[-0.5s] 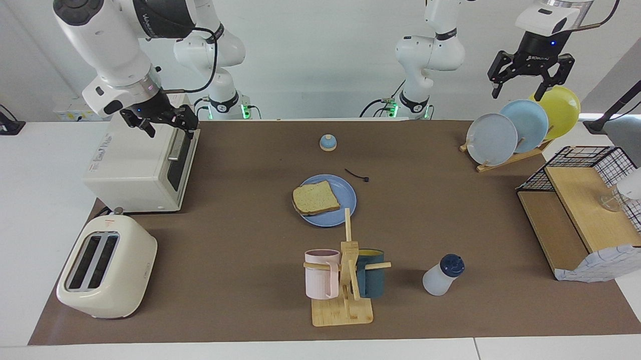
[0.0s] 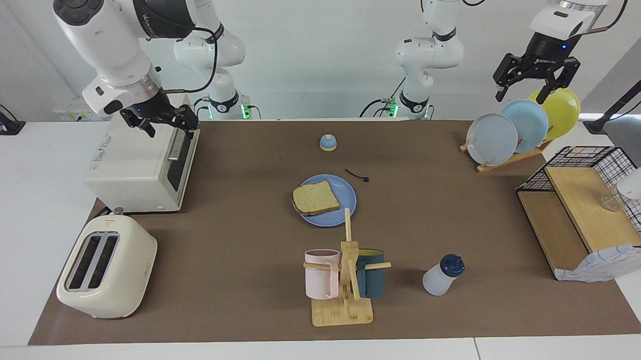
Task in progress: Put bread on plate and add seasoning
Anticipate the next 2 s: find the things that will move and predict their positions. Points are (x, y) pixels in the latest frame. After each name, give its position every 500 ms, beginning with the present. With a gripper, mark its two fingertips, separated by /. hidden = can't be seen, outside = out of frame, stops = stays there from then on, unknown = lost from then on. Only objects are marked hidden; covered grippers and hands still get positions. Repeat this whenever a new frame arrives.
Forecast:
robot's left gripper: (501, 99)/(539, 100) (494, 114)/(529, 116) (489, 123)/(524, 124) stops
robot's right gripper: (155, 135)/(191, 136) (188, 141)/(223, 137) (242, 180)/(269, 173) (191, 152)/(224, 148) (173, 138)/(208, 135)

